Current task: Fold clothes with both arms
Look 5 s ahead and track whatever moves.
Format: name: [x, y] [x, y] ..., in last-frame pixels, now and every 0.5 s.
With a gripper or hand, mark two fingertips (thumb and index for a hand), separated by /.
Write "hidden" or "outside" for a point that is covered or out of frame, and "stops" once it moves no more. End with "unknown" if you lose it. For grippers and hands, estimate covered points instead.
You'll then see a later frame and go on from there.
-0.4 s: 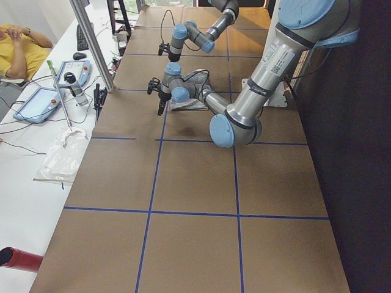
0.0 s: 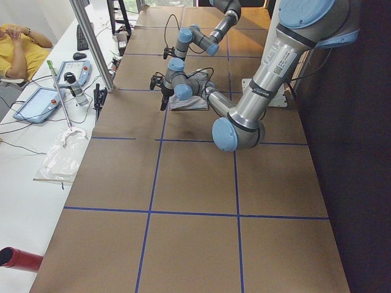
robot's left gripper: [162, 110]/[165, 99] [162, 110]/[165, 99] [163, 107]/[166, 96] [170, 104]/[175, 94] [166, 120]/[174, 110] [166, 147]/[173, 135] [168, 173]/[173, 156] [183, 205]/[184, 184] [184, 213]/[188, 191] [183, 214]/[187, 192] [181, 214]/[185, 193]
robot's right gripper: [174, 80]/[175, 72] [176, 80]/[177, 71] [170, 71]/[171, 62] [170, 44]/[168, 37] [182, 21]/[180, 15] [197, 15]/[196, 10] [200, 12]/[199, 8] [200, 12]/[199, 8] [199, 12]/[199, 7] [200, 7]/[199, 3] [202, 4]/outside

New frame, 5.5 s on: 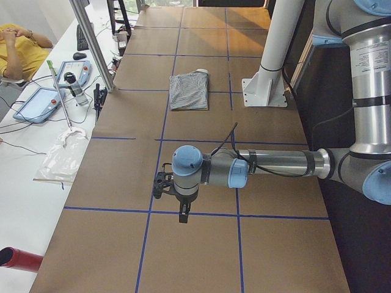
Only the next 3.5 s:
hand on the left: [12, 34]/[15, 31] [13, 34]/[16, 31] [13, 34]/[17, 31] [15, 34]/[18, 31] [16, 34]/[19, 31] [13, 35]/[14, 31] [9, 35]/[8, 32] [6, 35]/[2, 33]
hand on the right: [12, 30]/[7, 31] [12, 30]/[7, 31] [13, 30]/[8, 31] [13, 30]/[9, 31] [14, 30]/[10, 31] [15, 38]/[13, 40] [16, 47]/[16, 52] [18, 56]/[19, 63]

